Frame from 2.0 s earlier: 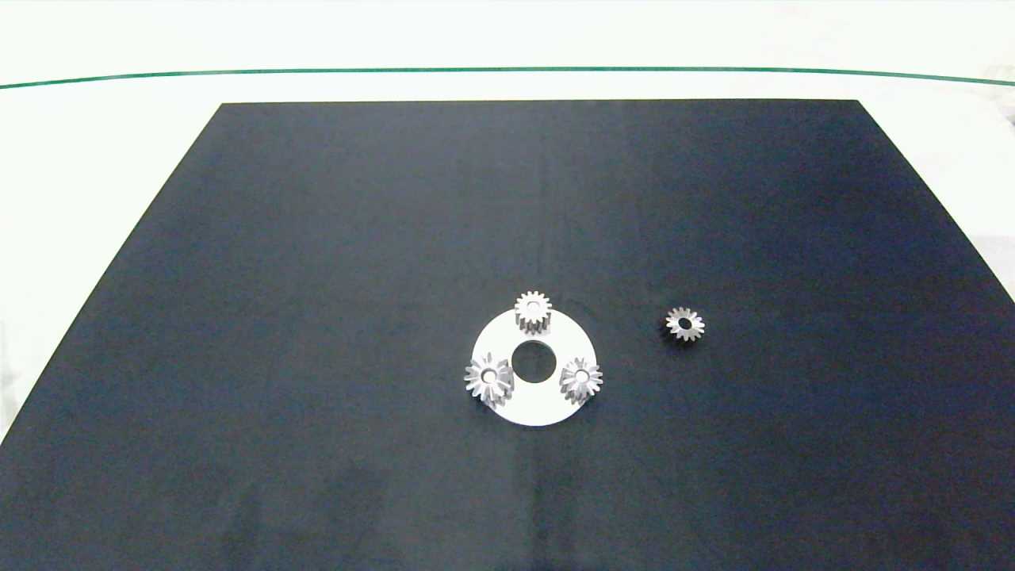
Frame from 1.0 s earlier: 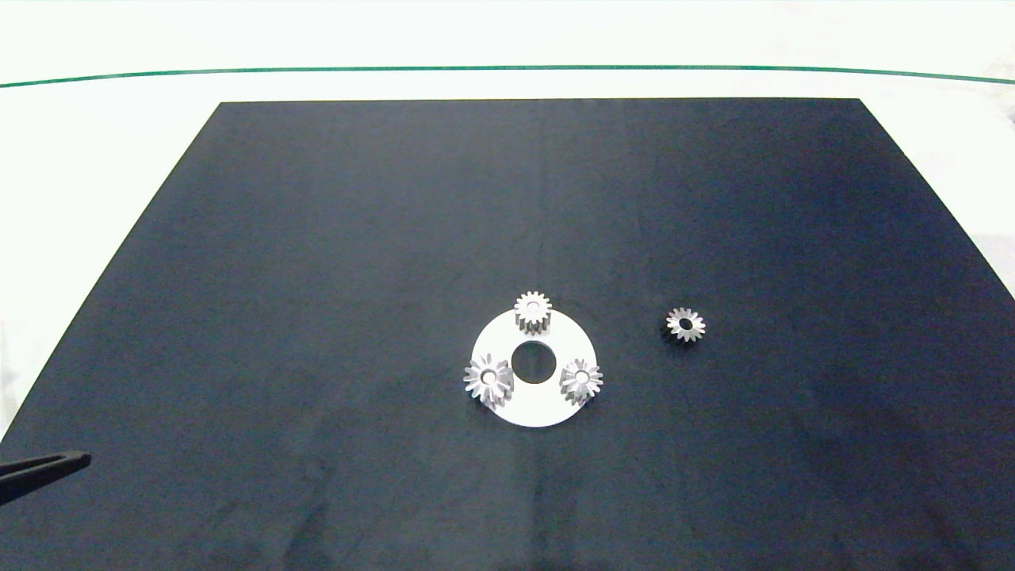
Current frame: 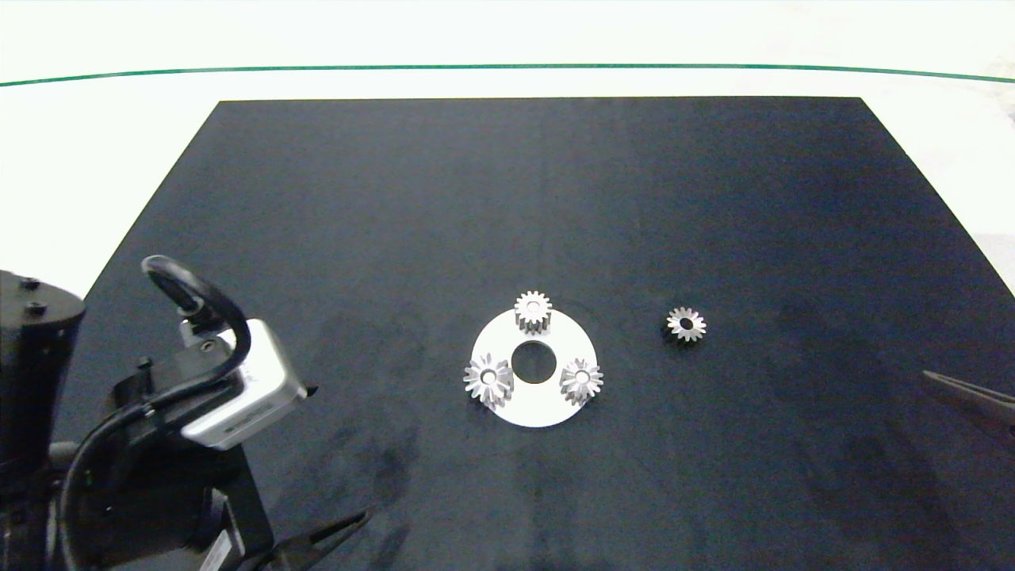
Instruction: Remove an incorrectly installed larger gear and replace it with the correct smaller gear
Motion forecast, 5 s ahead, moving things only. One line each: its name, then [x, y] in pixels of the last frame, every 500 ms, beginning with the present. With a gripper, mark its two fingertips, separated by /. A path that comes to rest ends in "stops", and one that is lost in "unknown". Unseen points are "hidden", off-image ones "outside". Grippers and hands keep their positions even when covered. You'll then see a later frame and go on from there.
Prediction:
robot's left gripper: [312, 398]/[365, 517] [391, 364]/[444, 466] [442, 344]/[494, 433] [458, 349]/[507, 432] [469, 352]/[514, 426] [478, 358]/[514, 419] [484, 361]/[513, 409] [487, 367]/[509, 402] [488, 375]/[502, 398] [489, 386]/[500, 404] [492, 394]/[503, 411]

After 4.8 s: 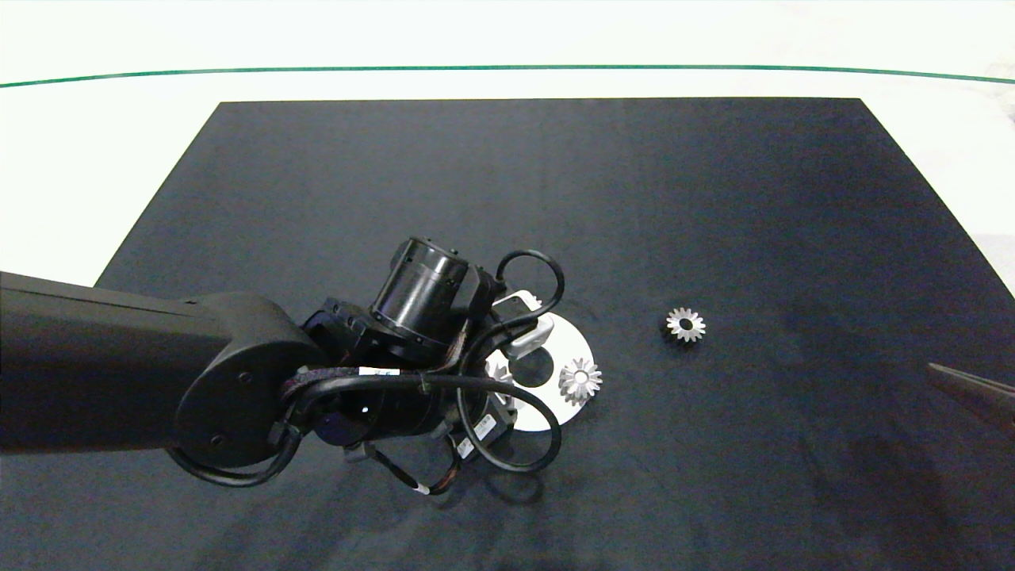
large silver gear: [487, 382] [497, 388] [506, 393] stops
robot's left gripper: [487, 390]/[498, 408] [505, 396]/[518, 413] [513, 385]/[526, 402] [512, 387]/[525, 404] [514, 393]/[521, 402] [518, 392]/[520, 395] [515, 385]/[517, 388] [484, 354]/[546, 433] [477, 355]/[540, 433] [481, 355]/[542, 429] [475, 361]/[530, 429]

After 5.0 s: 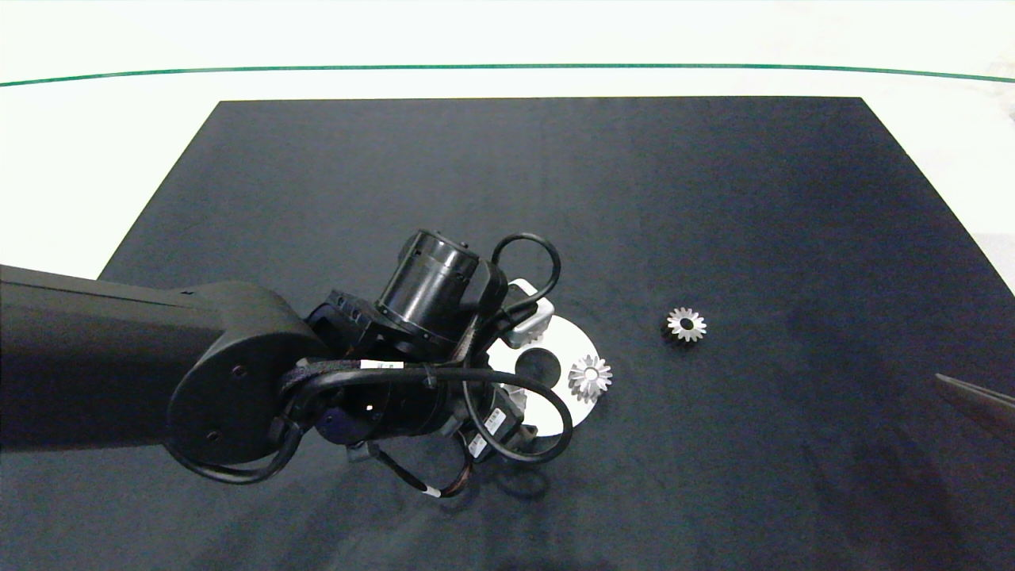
large silver gear: [503, 395] [503, 395] [501, 392] [500, 390] [498, 387] [499, 385] [500, 382] [499, 377] [473, 352] [408, 343] [359, 360]
robot's left gripper: [475, 361]/[530, 429] [481, 365]/[527, 423] [482, 374]/[518, 421] [487, 381]/[514, 418] [492, 390]/[510, 414] [495, 397]/[509, 416] [497, 390]/[512, 410] [496, 379]/[511, 399] [478, 352]/[494, 371] [386, 330]/[403, 346] [352, 368]/[368, 383]
robot's right gripper: [946, 377]/outside [948, 376]/outside [948, 376]/outside [949, 376]/outside [949, 376]/outside [949, 376]/outside [951, 375]/outside [952, 375]/outside [959, 375]/outside [969, 376]/outside [968, 377]/outside

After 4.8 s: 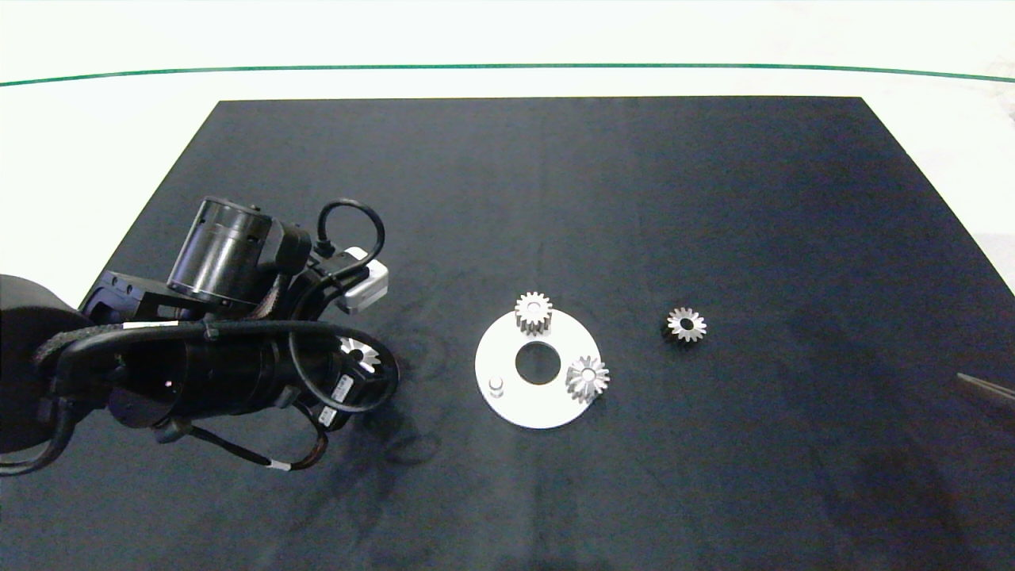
large silver gear: [358, 357] [359, 366] [360, 375] stops
robot's left gripper: [355, 359]/[371, 374] [335, 357]/[397, 415] [334, 354]/[396, 411] [274, 309]/[354, 371] [39, 262]/[168, 331] outside/[14, 373] outside outside outside outside outside
robot's right gripper: [969, 376]/outside [967, 381]/outside [958, 384]/outside [898, 360]/[1001, 341] [781, 357]/[859, 322] [696, 354]/[763, 321] [665, 339]/[730, 305] [657, 332]/[714, 303] [661, 330]/[708, 306] [667, 330]/[704, 311] [672, 333]/[699, 319]

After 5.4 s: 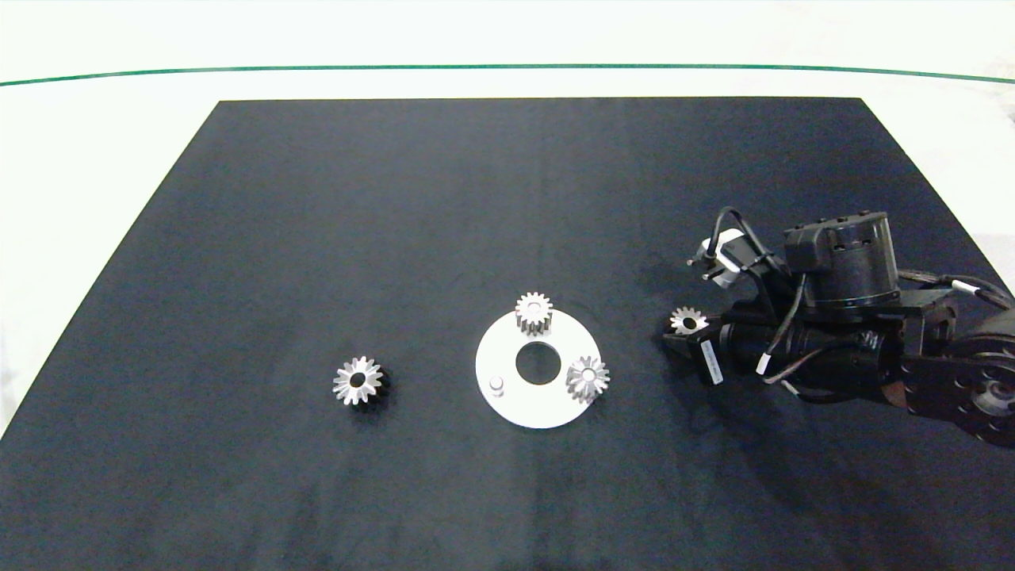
small silver gear: [688, 324] [698, 312] [687, 275] [614, 289] [540, 331] [501, 361] [493, 377] [498, 374] [502, 378] stops
robot's right gripper: [677, 332]/[696, 322] [686, 326]/[699, 320] [681, 291]/[695, 282] [601, 296]/[616, 283] [530, 339]/[545, 325] [487, 375]/[501, 361] [486, 386]/[499, 372] [493, 384]/[506, 371] [472, 412]/[536, 344] [470, 400]/[538, 331] [585, 273]/[679, 215]

